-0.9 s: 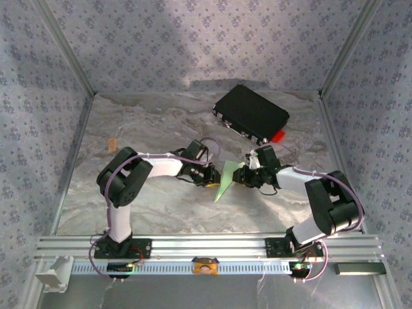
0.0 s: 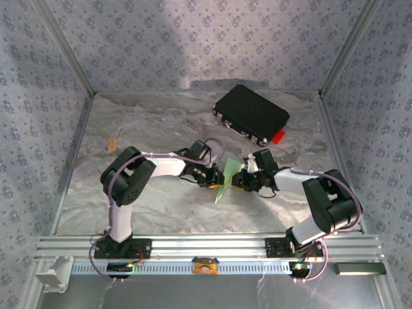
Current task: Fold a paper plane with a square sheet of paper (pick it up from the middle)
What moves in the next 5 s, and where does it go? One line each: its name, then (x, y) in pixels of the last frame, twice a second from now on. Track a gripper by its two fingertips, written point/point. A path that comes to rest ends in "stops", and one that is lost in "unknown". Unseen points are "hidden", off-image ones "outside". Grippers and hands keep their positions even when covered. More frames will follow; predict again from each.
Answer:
green paper plane: (229, 176) (230, 177) (222, 169) (208, 170) (205, 172) (204, 173) (205, 173) (207, 173) (208, 172) (205, 172) (205, 171)
robot's left gripper: (222, 186)/(224, 185) (225, 188)/(227, 187) (221, 181)/(221, 181) (203, 175)/(203, 175) (201, 179)/(201, 179) (201, 180)/(202, 180) (201, 181)/(204, 181) (201, 181)/(205, 181) (201, 181)/(208, 181) (200, 181)/(209, 181) (199, 175)/(209, 174)
robot's right gripper: (231, 184)/(234, 185) (231, 184)/(234, 185) (236, 177)/(239, 178) (238, 175)/(242, 177) (238, 176)/(242, 177) (238, 177)/(242, 178) (238, 177)/(241, 179) (238, 177)/(241, 179) (238, 177)/(241, 179) (239, 174)/(243, 176) (244, 167)/(251, 170)

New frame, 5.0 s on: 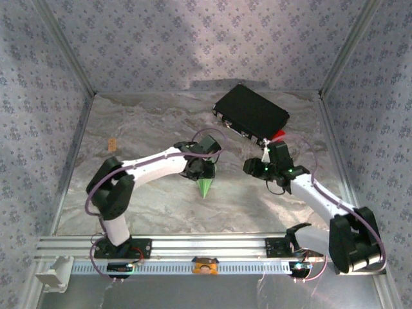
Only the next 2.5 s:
robot's left gripper: (199, 175)/(209, 174) (136, 154)/(159, 147) (107, 159)/(130, 153) (113, 148)/(136, 145) (118, 151)/(139, 149) (117, 151)/(139, 149)
robot's right gripper: (244, 167)/(251, 169) (281, 146)/(298, 150) (277, 149)/(292, 150) (274, 149)/(296, 149) stops

